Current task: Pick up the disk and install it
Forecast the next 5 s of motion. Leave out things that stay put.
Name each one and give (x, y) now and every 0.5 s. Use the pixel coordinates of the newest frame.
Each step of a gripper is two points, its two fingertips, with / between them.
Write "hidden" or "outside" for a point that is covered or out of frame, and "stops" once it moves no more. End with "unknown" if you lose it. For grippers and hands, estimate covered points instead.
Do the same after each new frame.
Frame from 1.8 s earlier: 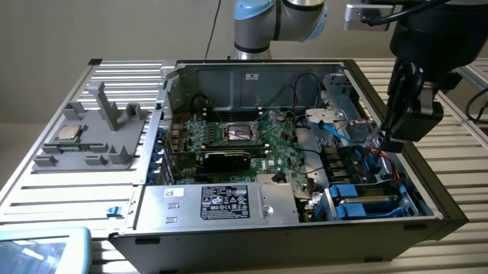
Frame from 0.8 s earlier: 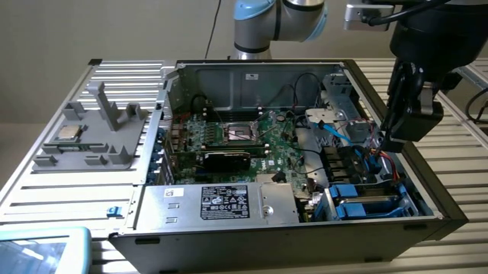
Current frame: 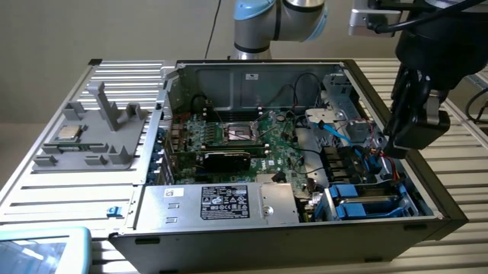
gripper: (392, 134)/(394, 153) (389, 134)/(390, 153) (387, 135)/(388, 154) (386, 137)/(387, 157) (391, 137)/(392, 157) (388, 140)/(391, 160) (388, 142)/(392, 163) (390, 145)/(394, 167) (392, 149)/(395, 169) (392, 154)/(394, 171) (387, 157)/(391, 173)

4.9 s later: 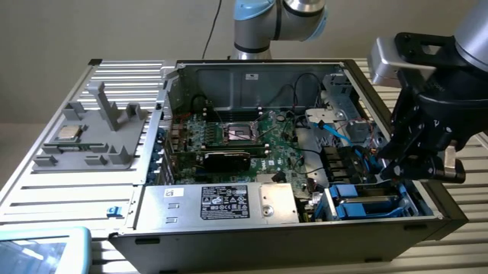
gripper: (388, 156)/(392, 173) (385, 157)/(390, 174) (384, 158)/(390, 175) (388, 163)/(394, 181) (390, 166)/(397, 183) (389, 168)/(396, 185) (389, 169)/(396, 186) (387, 171)/(394, 188) (384, 175)/(392, 192) (383, 174)/(392, 191) (386, 171)/(394, 188)

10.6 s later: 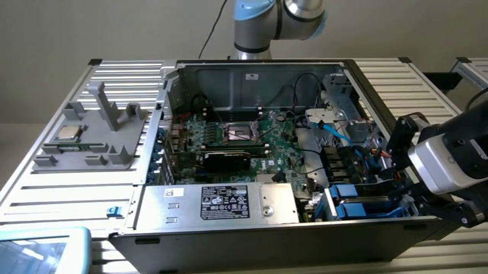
gripper: (386, 173)/(396, 190) (385, 173)/(395, 190) (385, 174)/(394, 190) (384, 173)/(394, 190) (386, 177)/(391, 186) (388, 179)/(390, 183) (390, 172)/(392, 176) (389, 172)/(391, 175) stops

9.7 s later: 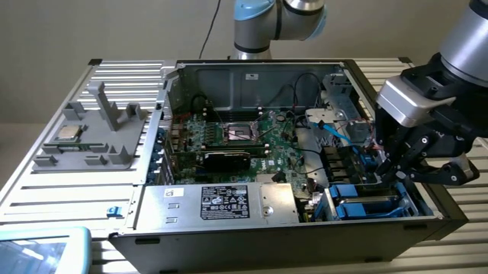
gripper: (386, 172)/(389, 176) (386, 172)/(389, 176) (386, 172)/(389, 176) (385, 174)/(387, 178) (382, 177)/(384, 181) (383, 180)/(386, 184) (383, 179)/(385, 183) (382, 178)/(384, 182) (380, 178)/(382, 181) (377, 175)/(379, 179) (377, 175)/(379, 179)

